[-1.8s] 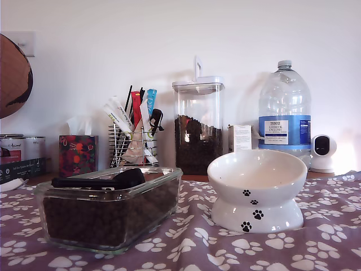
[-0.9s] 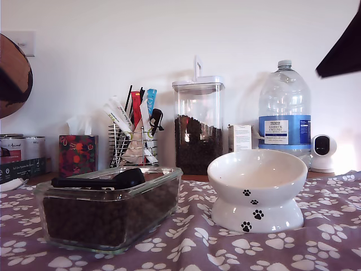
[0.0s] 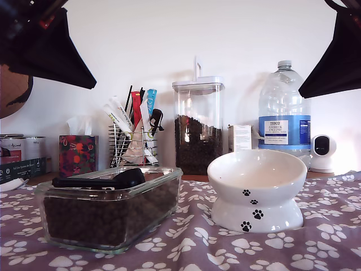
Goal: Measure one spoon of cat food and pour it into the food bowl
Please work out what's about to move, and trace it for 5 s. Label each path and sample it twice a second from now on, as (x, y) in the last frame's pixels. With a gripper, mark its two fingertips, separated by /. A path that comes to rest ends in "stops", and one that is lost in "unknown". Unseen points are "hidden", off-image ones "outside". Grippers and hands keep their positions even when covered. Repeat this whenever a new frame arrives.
black measuring spoon: (103, 181) (103, 181) (103, 181) (104, 181) (105, 181) (104, 176) (96, 164) (77, 139) (82, 112) (84, 119) (84, 150)
left gripper: (94, 85)/(92, 84) (92, 123)/(82, 125) (109, 158)/(92, 160) (104, 171)/(92, 171) (100, 185)/(92, 183) (97, 183)/(92, 180) (89, 168)/(88, 164) (68, 140)/(70, 137) (69, 113)/(74, 107) (74, 119)/(80, 112) (73, 151)/(79, 144)

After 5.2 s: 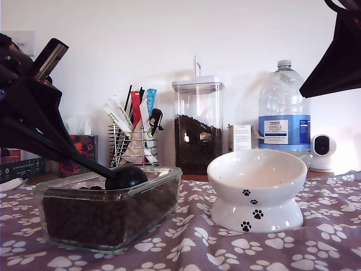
black measuring spoon: (83, 160) (71, 169) (71, 170) (74, 170) (77, 171) (79, 174) (79, 169) (78, 159) (77, 149) (68, 146) (60, 136)
rectangular glass container of cat food: (108, 208) (108, 208) (107, 208) (106, 207) (105, 207) (102, 206) (101, 206) stops
spoonful of brown kibble: (113, 193) (113, 193) (114, 191) (116, 189) (116, 187) (116, 185) hidden hidden hidden hidden hidden
left gripper: (71, 162)/(77, 155) (60, 172)/(66, 165) (61, 175)/(67, 169) (65, 176)/(72, 171) (67, 178)/(73, 173) (67, 180)/(72, 176) (67, 174)/(72, 170) (66, 162)/(71, 158) (65, 150)/(70, 146) (55, 150)/(59, 145) (44, 143)/(46, 137)
right gripper: (303, 95)/(301, 91) (302, 94)/(301, 91) (298, 93)/(297, 90) (294, 92)/(292, 88) (291, 90)/(289, 86) (290, 88)/(288, 85) (289, 87)/(288, 84) (289, 87)/(288, 84) (289, 87)/(288, 83) (290, 87)/(288, 84) (291, 90)/(289, 87)

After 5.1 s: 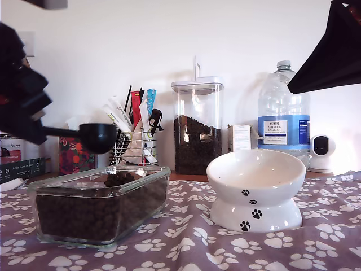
black measuring spoon: (59, 134) (94, 129) (135, 126) (202, 130) (240, 139) (232, 154) (223, 152) (223, 136) (230, 120) (233, 105) (235, 92)
spoonful of brown kibble: hidden hidden hidden hidden hidden (269, 174) (255, 166) (250, 161) (256, 159) (250, 183) (250, 185)
left gripper: (42, 142)/(43, 135) (83, 138)/(85, 131) (130, 136)/(132, 129) (196, 139)/(199, 133) (234, 147)/(237, 140) (229, 162)/(232, 153) (218, 157)/(222, 148) (216, 139)/(220, 131) (223, 122)/(227, 115) (227, 104)/(230, 95) (228, 87)/(231, 77)
right gripper: (291, 91)/(289, 88) (295, 83)/(293, 80) (302, 74)/(300, 70) (321, 58)/(320, 54) (333, 47)/(332, 43) (333, 45)/(332, 41) (333, 45)/(332, 41) (333, 44)/(332, 40) (333, 44)/(332, 40) (332, 44)/(331, 40) (331, 43)/(329, 39)

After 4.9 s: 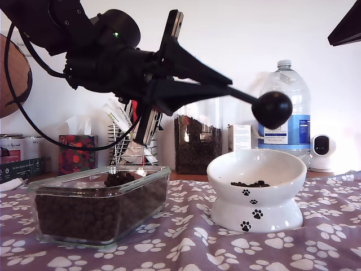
black measuring spoon: (236, 97) (232, 72) (229, 75) (223, 97) (193, 116) (142, 89) (92, 76) (62, 128) (64, 176) (62, 182) (62, 182)
left gripper: (228, 92)/(232, 82) (227, 67)/(230, 57) (224, 71)/(227, 61) (218, 98)/(220, 90) (190, 122)/(193, 116) (137, 94)/(141, 89) (86, 82)/(91, 78) (57, 137)/(61, 132) (57, 183)/(57, 178) (71, 168)/(62, 161) (86, 105)/(76, 103)
right gripper: (331, 43)/(329, 39) (331, 43)/(329, 39) (329, 39)/(328, 35) (329, 39)/(328, 35) (324, 41)/(323, 37) (295, 52)/(294, 48) (270, 61)/(268, 57) (260, 62)/(259, 58) (260, 64)/(258, 60) (263, 65)/(262, 61) (280, 65)/(279, 61)

